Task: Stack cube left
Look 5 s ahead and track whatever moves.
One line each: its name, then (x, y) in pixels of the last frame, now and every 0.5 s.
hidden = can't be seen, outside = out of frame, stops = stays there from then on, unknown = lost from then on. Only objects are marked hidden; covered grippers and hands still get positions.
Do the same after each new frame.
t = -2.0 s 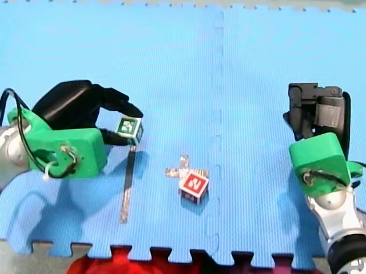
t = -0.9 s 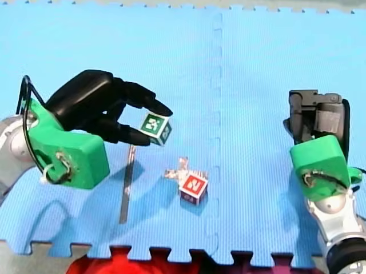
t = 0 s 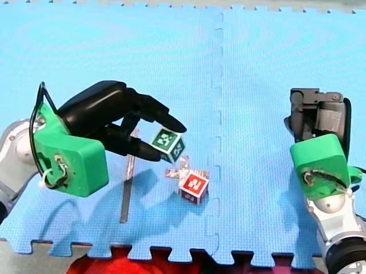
green cube with marker: (169, 146) (182, 151) (182, 157) (182, 162) (183, 163) (185, 164) (191, 161) (191, 164) (191, 167) (191, 169) (191, 173)
robot's left hand: (145, 149) (159, 154) (159, 159) (160, 164) (161, 164) (163, 164) (168, 160) (167, 165) (168, 167) (168, 169) (167, 174)
robot's right hand: (280, 111) (277, 110) (277, 107) (277, 103) (275, 101) (275, 103) (274, 103) (277, 100) (281, 99) (280, 98) (280, 96)

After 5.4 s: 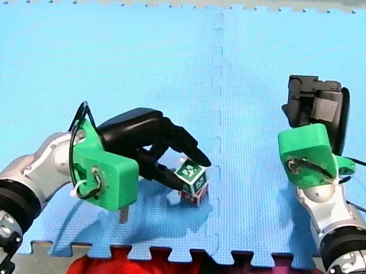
robot's left hand: (168, 176) (167, 180) (168, 181) (168, 179) (168, 180) (157, 186) (154, 185) (119, 161) (96, 133) (89, 114) (91, 92)
robot's right hand: (278, 97) (274, 98) (275, 99) (274, 99) (273, 99) (272, 99) (272, 98) (278, 102) (284, 105) (300, 117) (302, 117)

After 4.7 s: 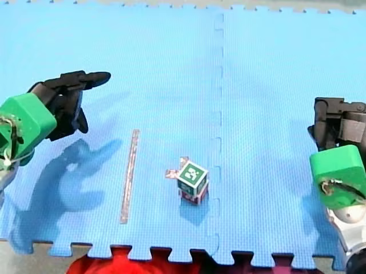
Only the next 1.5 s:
robot's left hand: (85, 110) (90, 88) (88, 85) (88, 84)
robot's right hand: (305, 119) (289, 112) (276, 110) (272, 108)

